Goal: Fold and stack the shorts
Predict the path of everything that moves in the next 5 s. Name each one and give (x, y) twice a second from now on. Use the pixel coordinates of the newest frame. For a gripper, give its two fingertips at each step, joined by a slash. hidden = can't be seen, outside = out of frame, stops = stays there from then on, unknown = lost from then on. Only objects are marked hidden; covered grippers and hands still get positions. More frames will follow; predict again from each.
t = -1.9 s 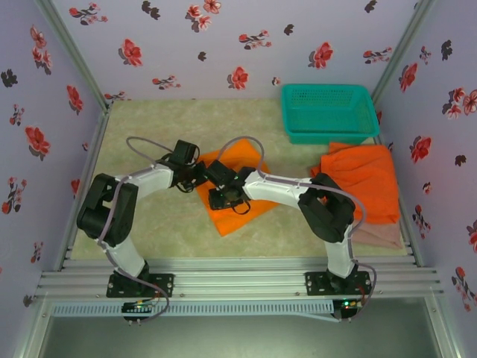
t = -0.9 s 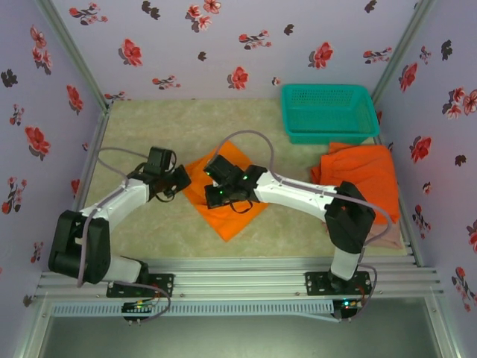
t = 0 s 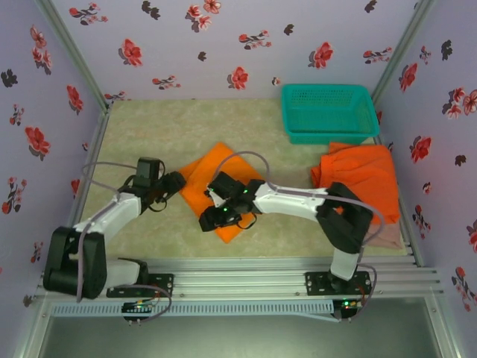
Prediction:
bright orange shorts: (224, 191) (226, 192) (227, 192) (222, 195) (222, 195) (222, 195) (222, 195) (222, 194) (222, 194) (221, 194) (237, 192)
robot's left gripper: (173, 189)/(182, 181) (185, 180)/(201, 165) (192, 187)/(207, 171) (191, 161)/(206, 147) (200, 187)/(215, 173) (200, 191)/(214, 178) (200, 191)/(214, 177) (200, 191)/(214, 177) (200, 190)/(214, 177) (198, 190)/(212, 177) (185, 178)/(198, 167)
robot's right gripper: (204, 228)/(217, 224) (220, 192)/(240, 190) (223, 206)/(243, 208) (214, 195)/(235, 196) (247, 184)/(268, 189) (245, 188)/(263, 195) (244, 186)/(259, 195) (241, 184)/(255, 194) (237, 184)/(248, 193) (246, 194)/(246, 194) (257, 187)/(257, 187)

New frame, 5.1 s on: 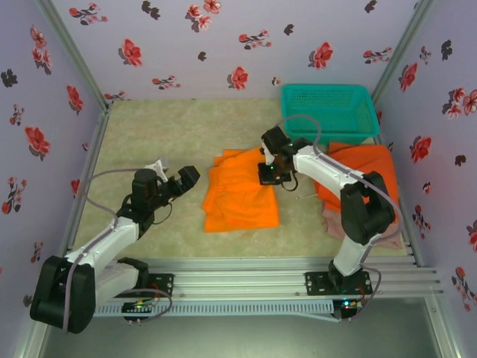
bright orange shorts: (241, 191) (300, 186) (331, 181) (345, 181) (354, 181) (354, 183) stops
robot's right gripper: (264, 183)/(265, 183) (310, 168)/(311, 168) (342, 156)/(343, 156) (377, 153)/(378, 153) (384, 163)/(386, 162) (385, 167)/(409, 162) (311, 162)/(340, 156) (316, 182)/(331, 173) (333, 175)/(343, 172) (334, 180)/(341, 179) (306, 183)/(331, 183)

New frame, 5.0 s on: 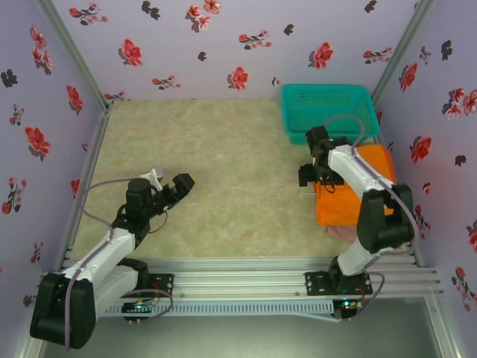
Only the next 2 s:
robot's left gripper: (182, 190)/(194, 178) (150, 182)/(171, 172) (121, 184)/(149, 177) (118, 182)/(144, 174) (120, 176)/(146, 169)
robot's right gripper: (307, 184)/(331, 183) (307, 162)/(335, 164) (319, 179)/(346, 183) (327, 166)/(353, 173) (323, 162)/(347, 167)

